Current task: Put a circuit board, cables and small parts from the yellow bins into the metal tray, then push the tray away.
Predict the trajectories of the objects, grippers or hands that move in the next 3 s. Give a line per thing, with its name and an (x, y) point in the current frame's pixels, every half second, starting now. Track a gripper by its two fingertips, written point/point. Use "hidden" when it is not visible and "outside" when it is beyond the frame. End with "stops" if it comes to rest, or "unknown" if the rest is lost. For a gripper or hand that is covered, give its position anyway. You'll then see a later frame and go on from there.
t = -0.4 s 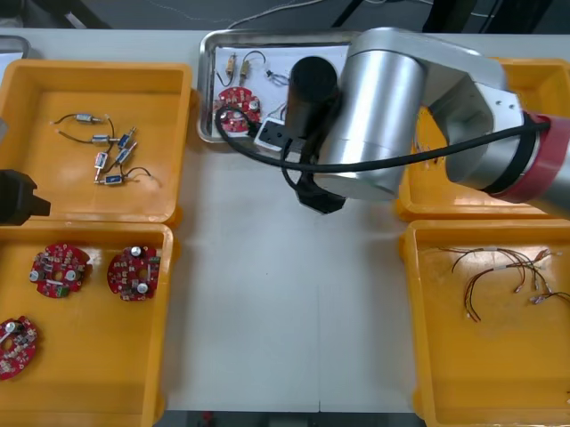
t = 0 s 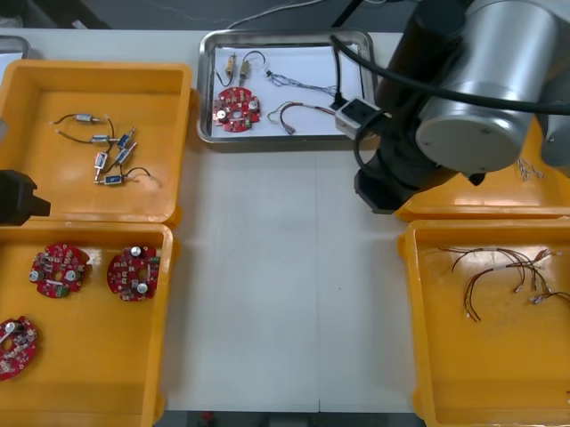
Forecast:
robot's right gripper: (368, 202)/(392, 181) (443, 208)/(477, 201) (503, 221)/(539, 223) (530, 236)/(566, 238) stops

